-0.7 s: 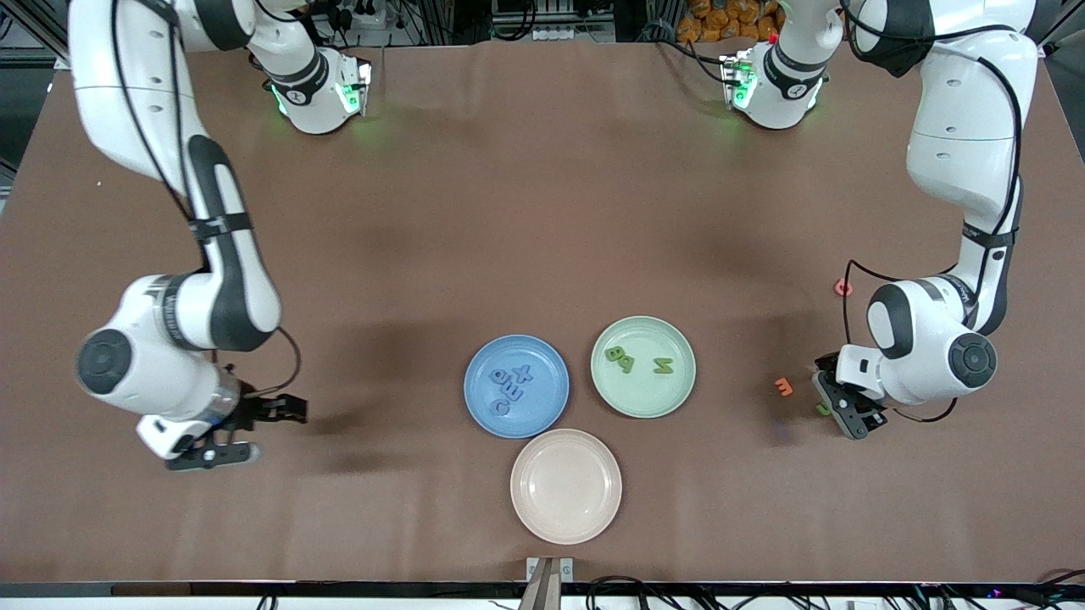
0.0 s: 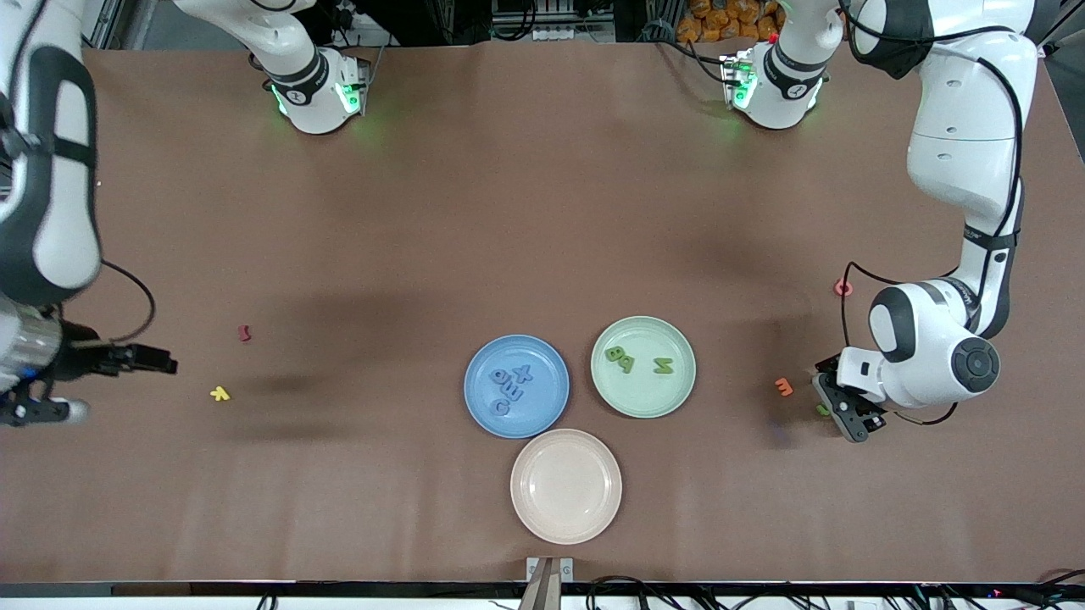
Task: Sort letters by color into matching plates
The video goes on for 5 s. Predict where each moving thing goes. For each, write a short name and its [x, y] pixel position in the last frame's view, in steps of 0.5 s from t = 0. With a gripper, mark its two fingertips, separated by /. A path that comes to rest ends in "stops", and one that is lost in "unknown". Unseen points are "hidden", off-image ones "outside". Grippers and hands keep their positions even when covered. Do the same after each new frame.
small green letter: [824, 408] hidden hidden hidden hidden hidden hidden hidden hidden hidden [641, 366]
robot's left gripper: [816, 382]/[836, 416] [805, 388]/[821, 416] [807, 391]/[820, 415] [811, 390]/[823, 415] [816, 398]/[822, 410] [815, 399]/[822, 411] [774, 398]/[783, 410] [671, 371]/[682, 379] [632, 357]/[659, 370] [652, 336]/[703, 351] [780, 308]/[843, 314]
robot's right gripper: [122, 371]/[174, 369] [40, 271]/[100, 270] [12, 221]/[73, 225] [46, 238]/[109, 245] [27, 231]/[93, 239] [26, 230]/[93, 238] [25, 230]/[92, 238] [23, 231]/[90, 239] [28, 235]/[94, 244] stops

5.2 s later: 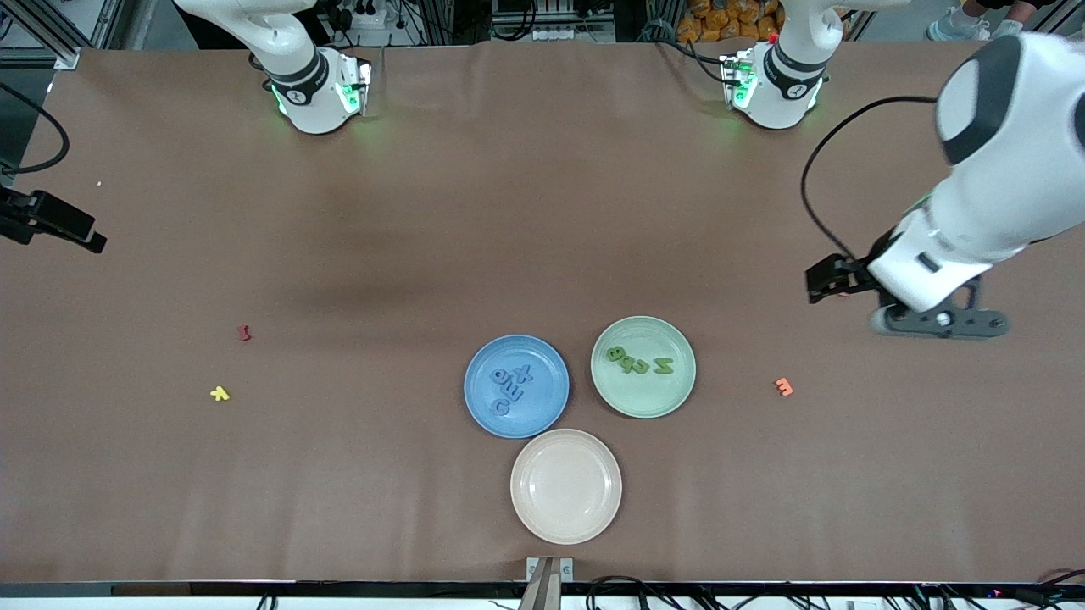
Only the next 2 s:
robot's left gripper: [814, 298]/[878, 301] [878, 278]/[948, 277] [891, 274]/[964, 271] [900, 272]/[971, 263] [916, 265]/[990, 262]

